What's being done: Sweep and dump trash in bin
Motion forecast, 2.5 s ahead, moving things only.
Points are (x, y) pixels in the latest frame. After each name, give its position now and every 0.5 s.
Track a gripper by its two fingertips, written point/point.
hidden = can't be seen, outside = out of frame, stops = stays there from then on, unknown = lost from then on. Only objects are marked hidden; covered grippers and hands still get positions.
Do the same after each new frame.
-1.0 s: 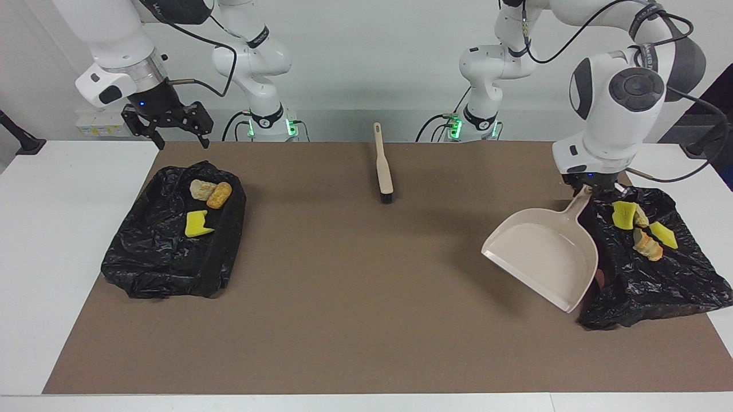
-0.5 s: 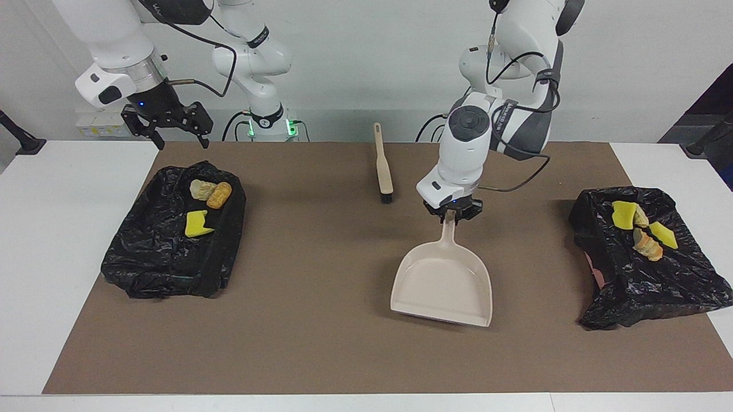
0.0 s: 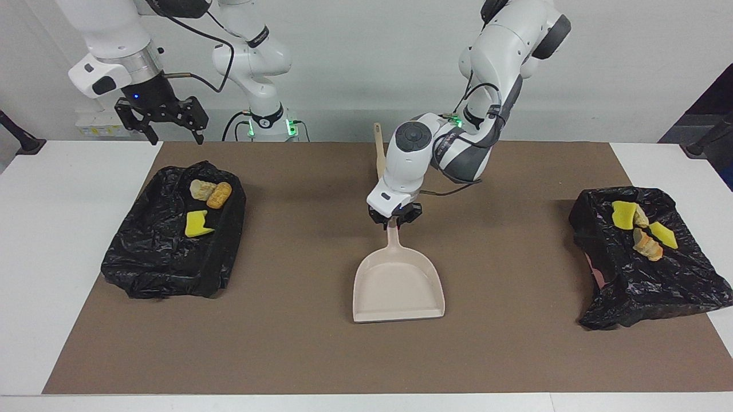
robot's left gripper: (386, 228)/(397, 228) (377, 227)/(399, 227) (416, 218)/(450, 218) (475, 189)/(512, 189) (542, 138)/(583, 140) (563, 120)/(606, 122)

